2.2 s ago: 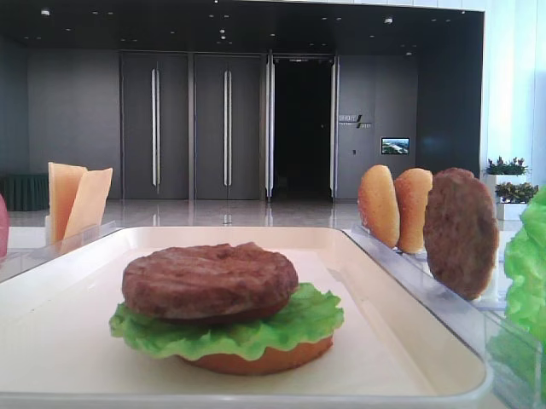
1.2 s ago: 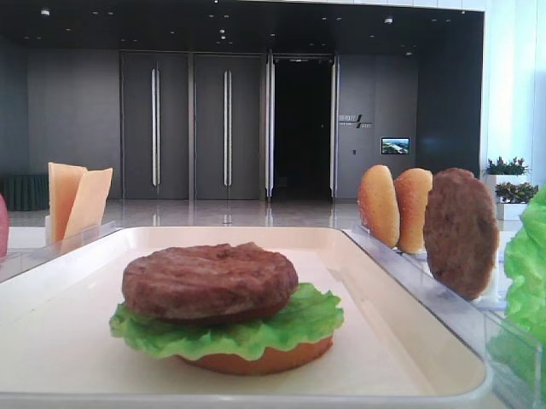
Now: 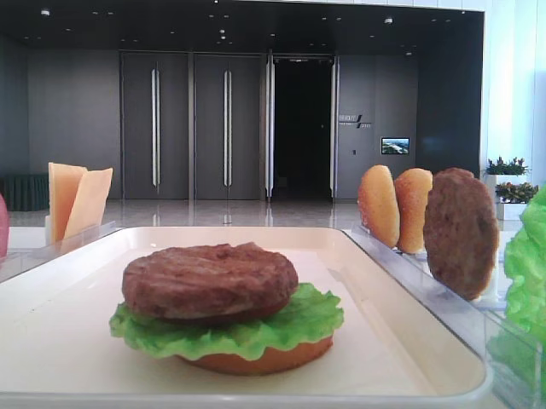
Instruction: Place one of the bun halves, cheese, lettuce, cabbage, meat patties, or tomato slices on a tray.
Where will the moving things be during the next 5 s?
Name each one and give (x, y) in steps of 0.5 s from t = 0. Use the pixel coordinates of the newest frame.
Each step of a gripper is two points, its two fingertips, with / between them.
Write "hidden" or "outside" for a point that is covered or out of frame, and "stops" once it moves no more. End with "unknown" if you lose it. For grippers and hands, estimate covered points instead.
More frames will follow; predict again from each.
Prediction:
black robot gripper: outside outside outside outside outside (20, 111)/(81, 108) (54, 121)/(124, 118) (64, 150)/(132, 147) (79, 177)/(145, 172) (73, 179)/(139, 177) (70, 183)/(136, 181)

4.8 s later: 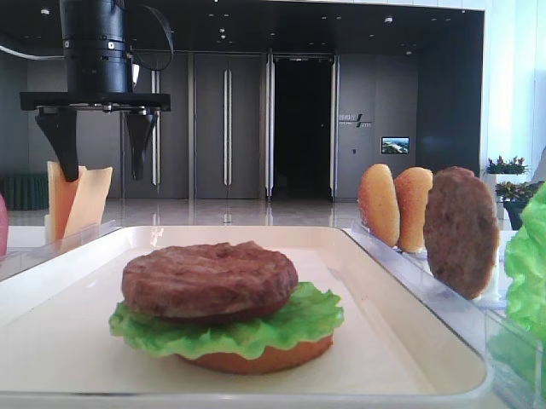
orange cheese slice: (87, 207) (87, 207) (87, 207) (87, 207) (84, 205) (79, 129) (34, 53) hidden hidden hidden (96, 39)
black robot gripper: (72, 180)/(137, 178) (68, 187)/(134, 186) (67, 187)/(130, 187) (77, 187)/(103, 189) (80, 183)/(91, 183) (69, 106)/(82, 104) (20, 27)/(34, 24) outside outside outside outside

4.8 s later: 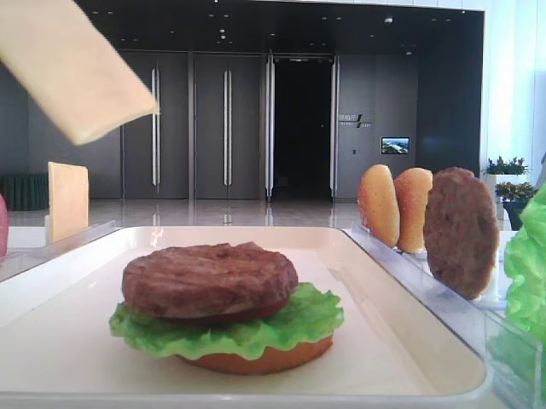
orange cheese slice: (61, 58) (147, 11) (152, 36) (126, 103) (140, 151) (138, 200) (149, 176) (162, 164) (176, 180) (195, 194) (215, 207)
black robot gripper: outside outside (94, 19)/(107, 0) (88, 90)/(101, 65) (96, 137)/(118, 107) (93, 185)/(114, 154) (107, 162)/(127, 133) (120, 149)/(141, 121) (134, 163)/(156, 132) (152, 176)/(171, 148) (170, 189)/(187, 163)

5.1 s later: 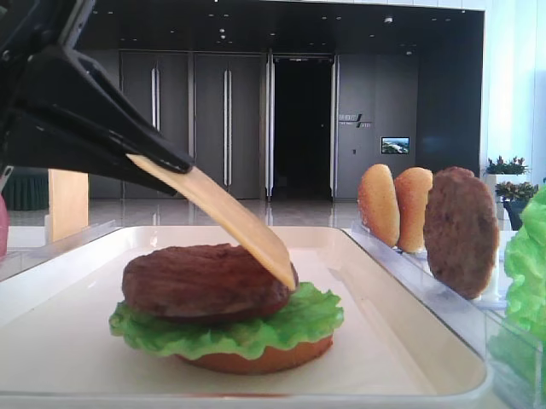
orange cheese slice: (218, 210) (214, 185) (209, 160) (204, 167) (214, 191) (214, 203) (209, 217) (202, 228) (195, 236) (195, 239) (187, 242)
black robot gripper: (173, 191)/(189, 165) (170, 167)/(187, 142) (168, 143)/(184, 118) (164, 151)/(179, 126) (171, 175)/(187, 151) (170, 187)/(186, 161) (161, 204)/(192, 149) (152, 221)/(203, 133) (142, 236)/(212, 118) (139, 241)/(212, 118) (126, 240)/(203, 122)

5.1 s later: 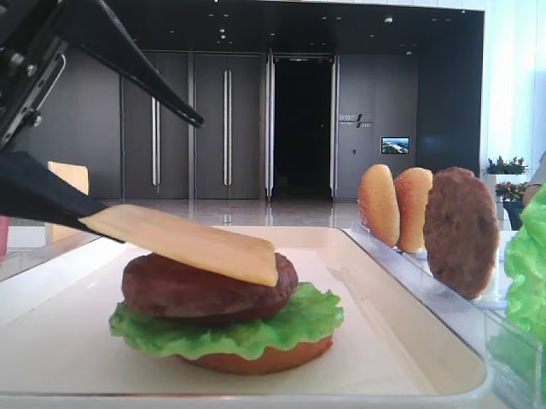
orange cheese slice: (185, 243) (188, 263) stops
black robot gripper: (124, 240)/(201, 123) (89, 234)/(173, 127) (82, 135)/(163, 58) (84, 43)/(164, 0) outside outside outside outside outside outside outside

